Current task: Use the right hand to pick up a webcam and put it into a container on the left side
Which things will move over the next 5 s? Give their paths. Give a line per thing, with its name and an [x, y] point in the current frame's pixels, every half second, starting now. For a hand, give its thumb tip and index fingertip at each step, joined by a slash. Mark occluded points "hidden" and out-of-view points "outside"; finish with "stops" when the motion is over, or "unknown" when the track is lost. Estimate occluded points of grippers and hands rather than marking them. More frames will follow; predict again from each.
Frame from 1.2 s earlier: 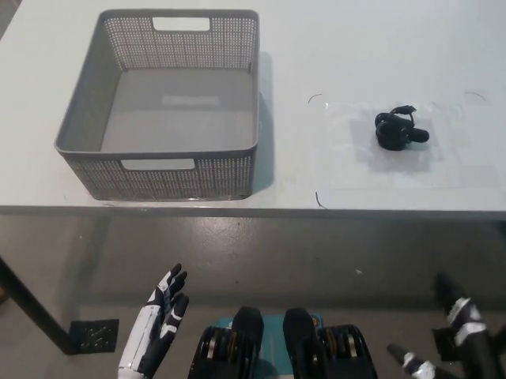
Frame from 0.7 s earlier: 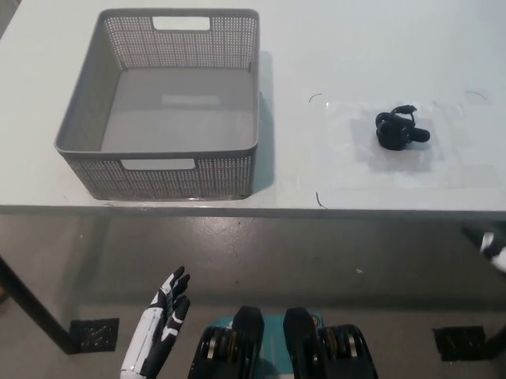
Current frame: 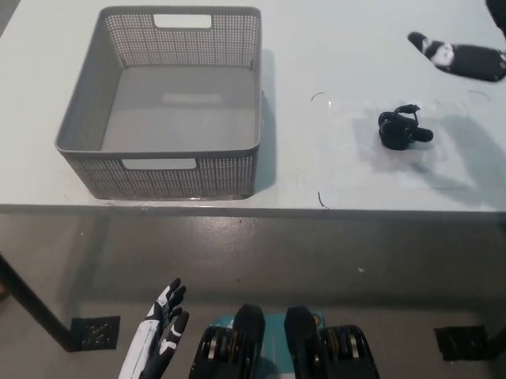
black webcam with bundled cable: [403, 128] [403, 128] [403, 128] [403, 128] [403, 128] [403, 128] [403, 128] [402, 128] [399, 125] [396, 98] [385, 41]
left robot hand: [186, 313]/[179, 280] [185, 329]/[178, 295] [186, 339]/[177, 304] [189, 341]/[178, 305] [192, 341]/[182, 306] [194, 340]/[184, 305] [195, 336]/[186, 299] [197, 333]/[188, 295] [200, 329]/[190, 291] [206, 326]/[192, 287] [208, 326]/[192, 287]
right robot hand: [410, 36]/[466, 0] [372, 77]/[400, 11] [370, 120]/[394, 64] [378, 144]/[399, 96] [399, 126]/[422, 74] [388, 127]/[411, 79] [376, 134]/[397, 88] [385, 151]/[399, 112] [397, 147]/[402, 112] [402, 120]/[404, 85] [385, 64]/[392, 32]

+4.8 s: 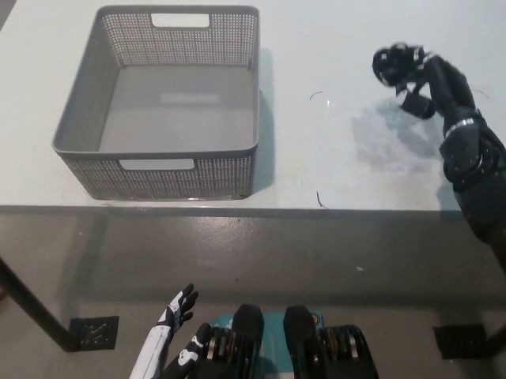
black webcam with bundled cable: [397, 66] [366, 3] [263, 10] [181, 31] [157, 72] [158, 120] [168, 132] stops
left robot hand: [207, 324]/[192, 285] [209, 328]/[192, 290] [211, 328]/[199, 293] [213, 329]/[208, 291] [216, 329]/[217, 287] [231, 332]/[223, 286] [237, 334]/[228, 286] [236, 335]/[227, 290] [228, 334]/[219, 292] [224, 323]/[214, 284] [227, 312]/[214, 274]
right robot hand: [399, 90]/[405, 54] [364, 26]/[372, 0] [269, 34]/[270, 1] [193, 57]/[187, 17] [171, 96]/[161, 55] [169, 124]/[176, 69] [172, 124]/[191, 59] [222, 72]/[256, 7] [332, 102]/[386, 34] [426, 237]/[483, 154] [421, 334]/[468, 266]

